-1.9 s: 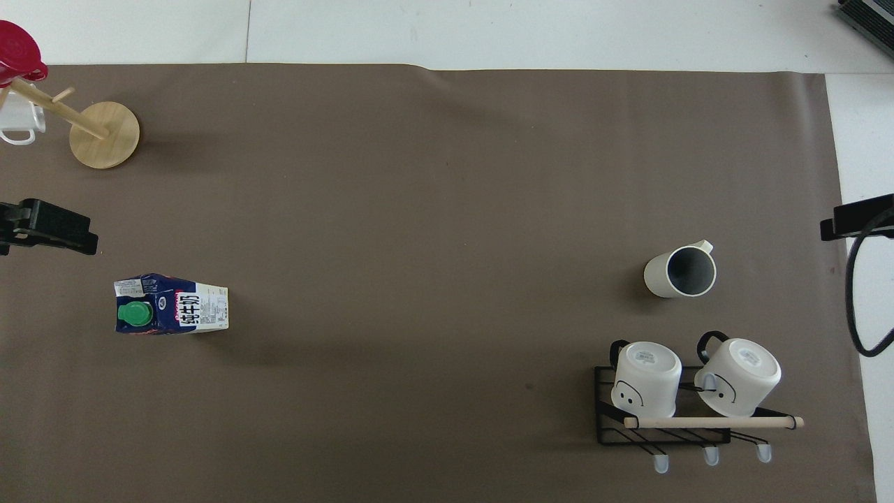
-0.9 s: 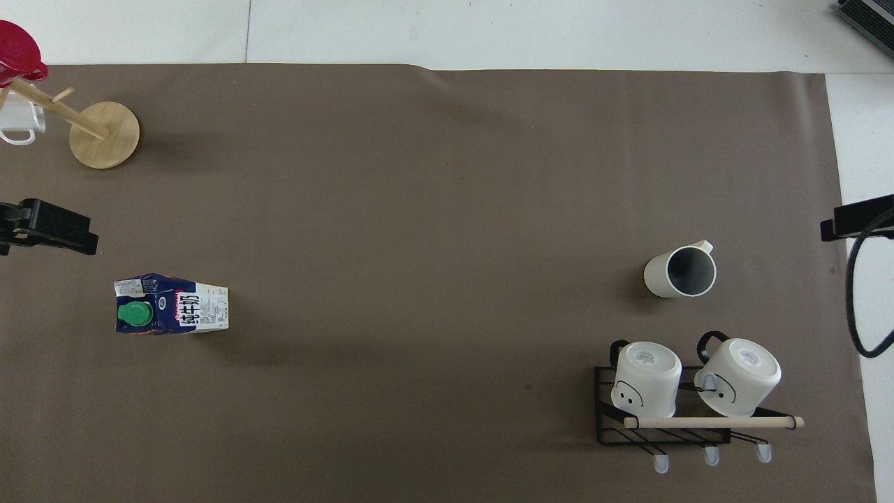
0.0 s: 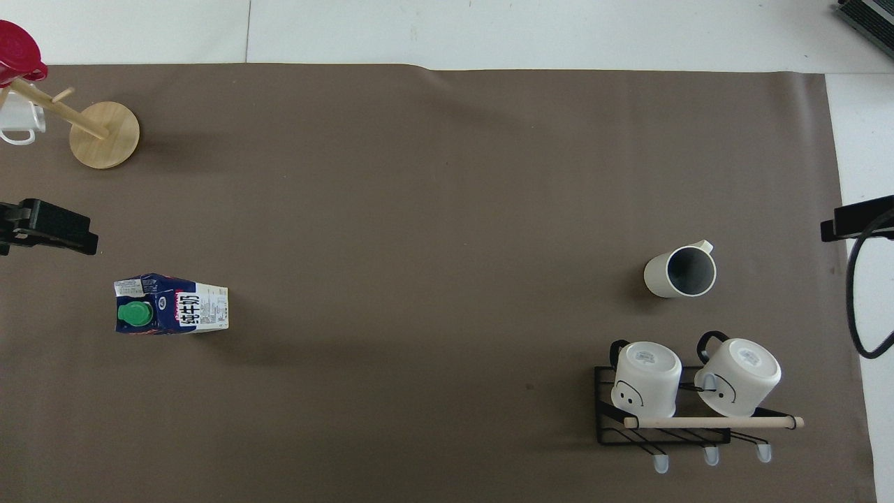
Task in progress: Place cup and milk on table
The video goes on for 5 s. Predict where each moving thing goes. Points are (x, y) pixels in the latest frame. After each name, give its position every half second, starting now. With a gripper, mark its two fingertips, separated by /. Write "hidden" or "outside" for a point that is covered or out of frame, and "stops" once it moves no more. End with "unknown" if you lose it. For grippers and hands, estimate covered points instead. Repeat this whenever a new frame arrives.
robot's right gripper: outside/(829, 231) outside/(828, 238) outside/(840, 242) outside/(838, 244) (886, 246)/(807, 247) (792, 243)/(724, 248) (713, 261)/(656, 263) (697, 271)/(644, 273) (692, 271)/(641, 273) (684, 269)/(645, 271) (664, 269)/(662, 269)

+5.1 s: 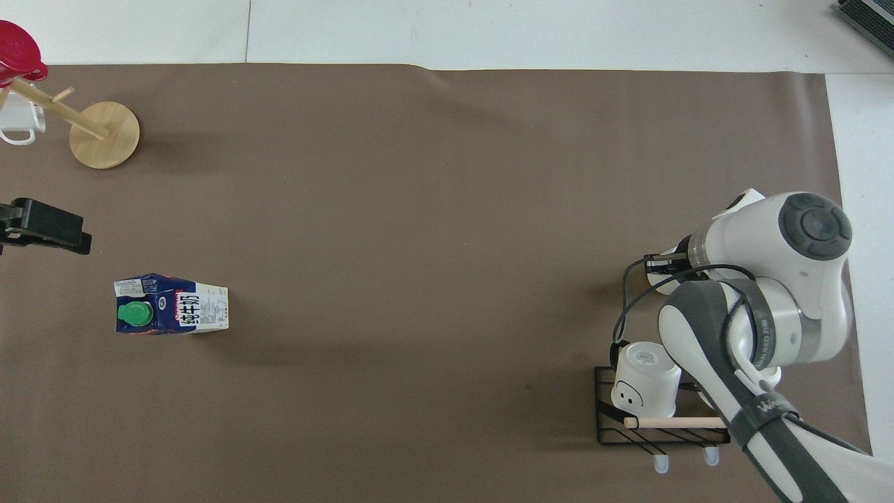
white cup with dark interior: (682, 271) (676, 252) (650, 245) (590, 260) hidden hidden hidden hidden (469, 286) stops
robot's left gripper: (80, 244)/outside (77, 247)/outside (74, 261)/outside (87, 285)/(8, 288) (104, 295)/(28, 297) (123, 294)/(52, 297) (139, 292)/(71, 294) (155, 293)/(90, 294) (176, 300)/(115, 301) (179, 300)/(120, 301) (174, 300)/(139, 300)
robot's right gripper: (664, 268)/(662, 268) (659, 246)/(657, 246) (637, 235)/(634, 235) (555, 260)/(552, 260) (486, 281)/(484, 281) (452, 287)/(450, 286) (456, 287)/(446, 285) (482, 275)/(428, 264) (524, 264)/(465, 252) (599, 245)/(538, 235) (692, 244)/(628, 234)

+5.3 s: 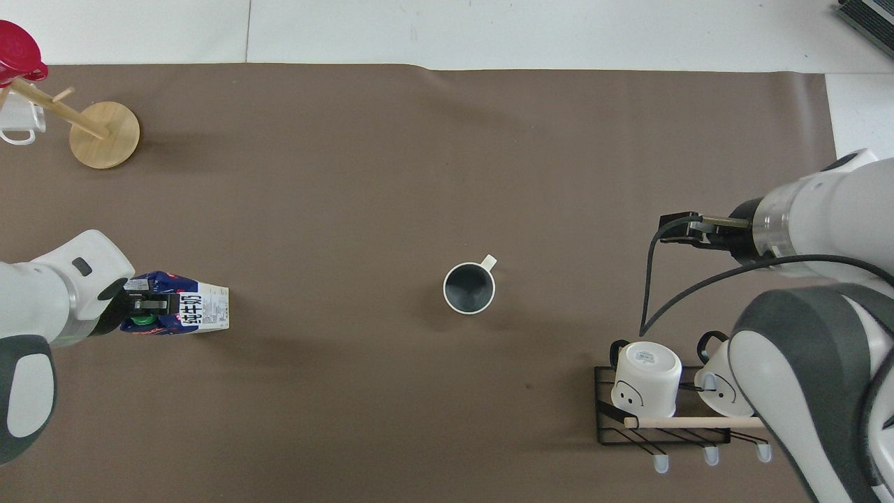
blue milk carton with green cap: (175, 305) (181, 299) (237, 294) (325, 289) (360, 287) (386, 285) stops
robot's left gripper: (172, 300)/(141, 300) (165, 293)/(138, 293) (236, 290)/(208, 292) (323, 280)/(295, 283) (392, 281)/(367, 285) (394, 276)/(368, 280) (393, 279)/(367, 283) (399, 278)/(359, 284) (393, 265)/(331, 276) (299, 234)/(228, 245) (200, 219)/(123, 226)
robot's right gripper: (731, 247)/(666, 235) (756, 224)/(686, 210) (841, 213)/(766, 191) outside/(827, 222) outside/(822, 227) outside/(821, 222) outside/(825, 243) stops

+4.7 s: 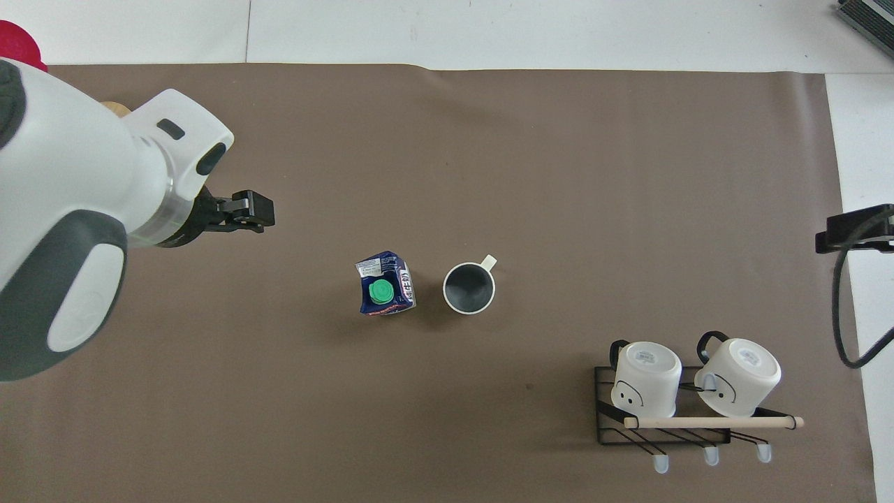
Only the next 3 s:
robot's left gripper: (255, 223)/(181, 233) (181, 222)/(103, 229) (131, 236)/(49, 242) (127, 240)/(48, 247) (129, 240)/(51, 247) (118, 239)/(39, 247) (113, 239)/(34, 248)

